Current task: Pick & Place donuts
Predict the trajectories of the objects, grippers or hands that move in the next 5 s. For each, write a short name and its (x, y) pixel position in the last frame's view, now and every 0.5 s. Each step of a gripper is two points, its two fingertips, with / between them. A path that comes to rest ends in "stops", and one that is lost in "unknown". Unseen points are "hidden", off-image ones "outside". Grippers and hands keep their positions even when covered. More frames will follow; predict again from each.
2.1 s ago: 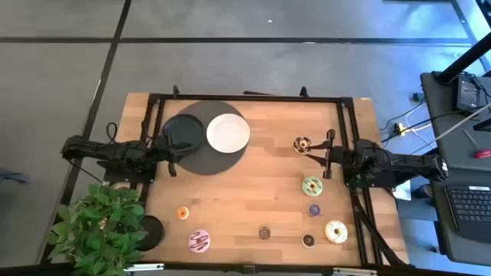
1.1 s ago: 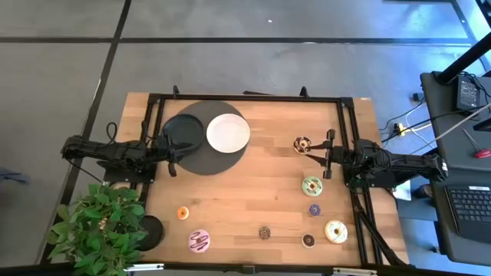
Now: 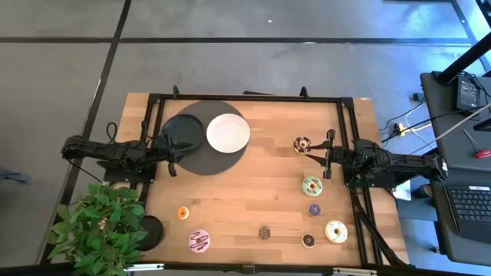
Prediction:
chocolate drizzled donut: (302, 145) (302, 145) (302, 145) (302, 145) (302, 145) (302, 145) (302, 145) (302, 145) (302, 145) (300, 143) (287, 131)
robot's right gripper: (305, 154)/(306, 148) (305, 154)/(306, 148) (305, 154)/(306, 148) (305, 154)/(306, 148) (305, 155)/(306, 149) (306, 149)/(307, 142) (307, 144)/(309, 136) (310, 133)/(318, 129) (303, 141)/(310, 136) (305, 142)/(310, 139) (305, 141)/(306, 141)

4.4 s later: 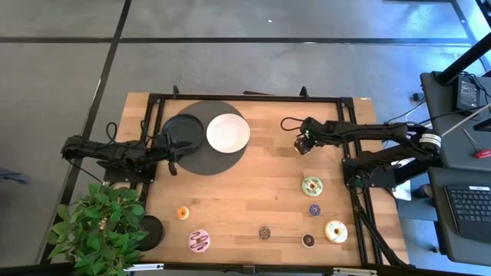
chocolate drizzled donut: (302, 145) (290, 133) (277, 122) (260, 122) (243, 123) (229, 123) stops
robot's right gripper: (305, 141)/(310, 138) (306, 142)/(307, 141) (279, 115)/(280, 115) (240, 106)/(240, 105) (230, 117)/(231, 117) (231, 118)/(232, 117) (231, 118)/(231, 117) (231, 118)/(231, 116) (230, 119)/(232, 115) (242, 126)/(244, 121) (270, 134)/(272, 128)

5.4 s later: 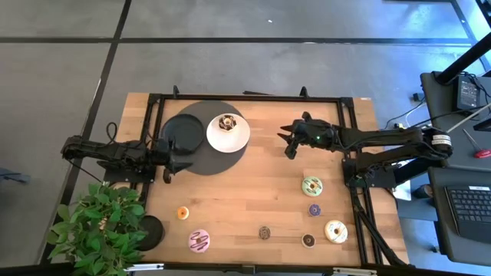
small orange donut: (183, 213) (183, 213) (183, 213) (183, 213) (185, 206) (192, 188) (191, 160) (183, 133) (180, 127) stops
robot's left gripper: (194, 154)/(193, 164) (195, 178)/(192, 186) (193, 198)/(190, 204) (190, 208)/(186, 213) (187, 211)/(185, 214) (193, 201)/(193, 201) (184, 136)/(185, 136) (179, 126)/(179, 126) stops
robot's right gripper: (278, 134)/(281, 128) (278, 132)/(281, 127) (280, 126)/(284, 122) (281, 125)/(285, 120) stops

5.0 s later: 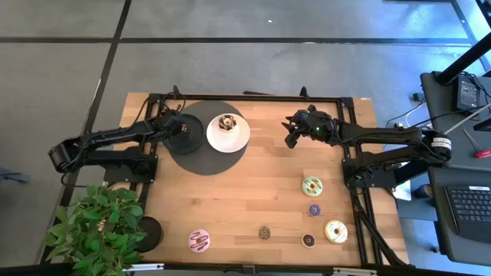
pink striped donut: (199, 241) (199, 241) (199, 241) (199, 241) (199, 241) (199, 241) (199, 241) (199, 241) (229, 205) (229, 176) (229, 148)
robot's left gripper: (177, 126)/(179, 126) (178, 119)/(183, 121) (213, 152)/(214, 158) (214, 204)/(211, 210) (206, 226)/(202, 232) (206, 231)/(201, 237) (205, 232)/(201, 238) (204, 233)/(202, 235) (229, 195)/(229, 196) (228, 139)/(228, 140) (227, 138)/(227, 138)

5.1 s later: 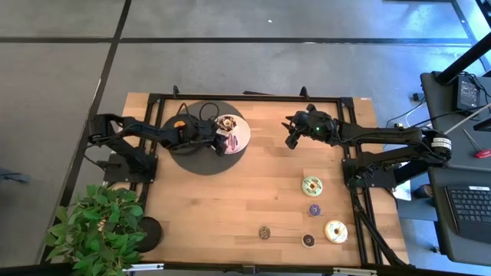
small brown sprinkled donut: (265, 232) (265, 232) (265, 232) (265, 232) (265, 232) (265, 232) (265, 232) (259, 216) (253, 195) (247, 171) (242, 146)
robot's left gripper: (227, 138)/(227, 138) (226, 138)/(228, 139) (229, 132)/(232, 136) (238, 146)/(239, 150) (239, 151)/(239, 156) (238, 151)/(239, 156) (236, 153)/(237, 158) (236, 153)/(237, 158) (238, 159)/(238, 164) (238, 152)/(239, 157) (237, 137)/(239, 141)
robot's right gripper: (282, 123)/(286, 118) (281, 123)/(284, 118) (274, 139)/(275, 133) (270, 181)/(268, 174) (263, 212)/(261, 205) (265, 229)/(264, 222) (265, 232)/(263, 225) (264, 231)/(263, 227) (255, 205)/(255, 204) (248, 141)/(249, 140) (247, 134)/(247, 133)

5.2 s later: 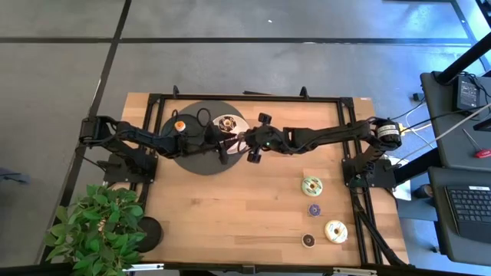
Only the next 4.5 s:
small brown sprinkled donut: (240, 136) (239, 137) (239, 137) (239, 137) (238, 137) (220, 135) (190, 132) (187, 131) stops
robot's left gripper: (237, 135)/(239, 139) (236, 135)/(238, 138) (236, 134)/(238, 139) (236, 134)/(238, 137) (237, 135)/(237, 136) (216, 135)/(216, 135) (187, 134)/(187, 134) stops
robot's right gripper: (244, 134)/(244, 133) (241, 136)/(241, 135) (240, 136)/(241, 136) (240, 136)/(241, 135) (241, 137)/(241, 134) (260, 134)/(262, 125) (263, 133)/(266, 125) stops

